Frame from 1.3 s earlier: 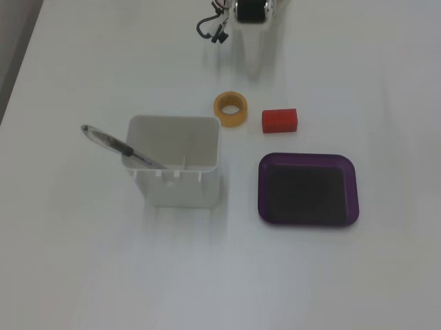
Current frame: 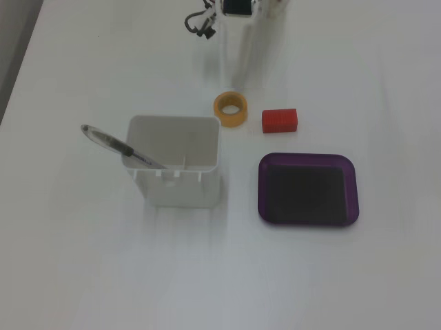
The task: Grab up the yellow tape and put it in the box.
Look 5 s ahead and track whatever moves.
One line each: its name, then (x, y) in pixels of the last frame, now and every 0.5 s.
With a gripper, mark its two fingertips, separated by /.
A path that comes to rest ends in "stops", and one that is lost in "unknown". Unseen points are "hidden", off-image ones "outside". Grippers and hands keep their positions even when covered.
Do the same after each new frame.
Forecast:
yellow tape roll: (230, 109) (230, 109) (230, 109) (230, 107) (256, 80) (329, 58) (314, 120) (301, 171) (297, 180) (292, 188) (292, 188)
gripper: (236, 67)/(233, 70) (234, 73)/(230, 84) (233, 86)/(228, 98) (233, 95)/(231, 100) (254, 78)/(254, 79) (325, 57)/(326, 58) (332, 126)/(332, 126) (302, 162)/(302, 162) (300, 172)/(300, 172) (290, 164)/(290, 176) (302, 87)/(302, 96)

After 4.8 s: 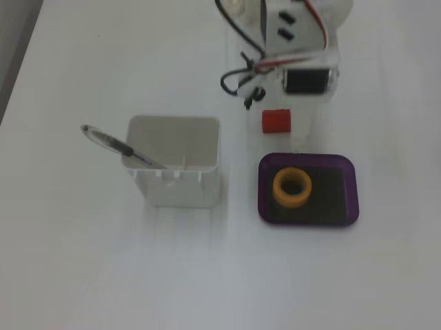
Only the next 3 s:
gripper: (296, 132)/(297, 144) (292, 17)/(292, 21) (251, 39)/(251, 42) (242, 71)/(241, 74) stops

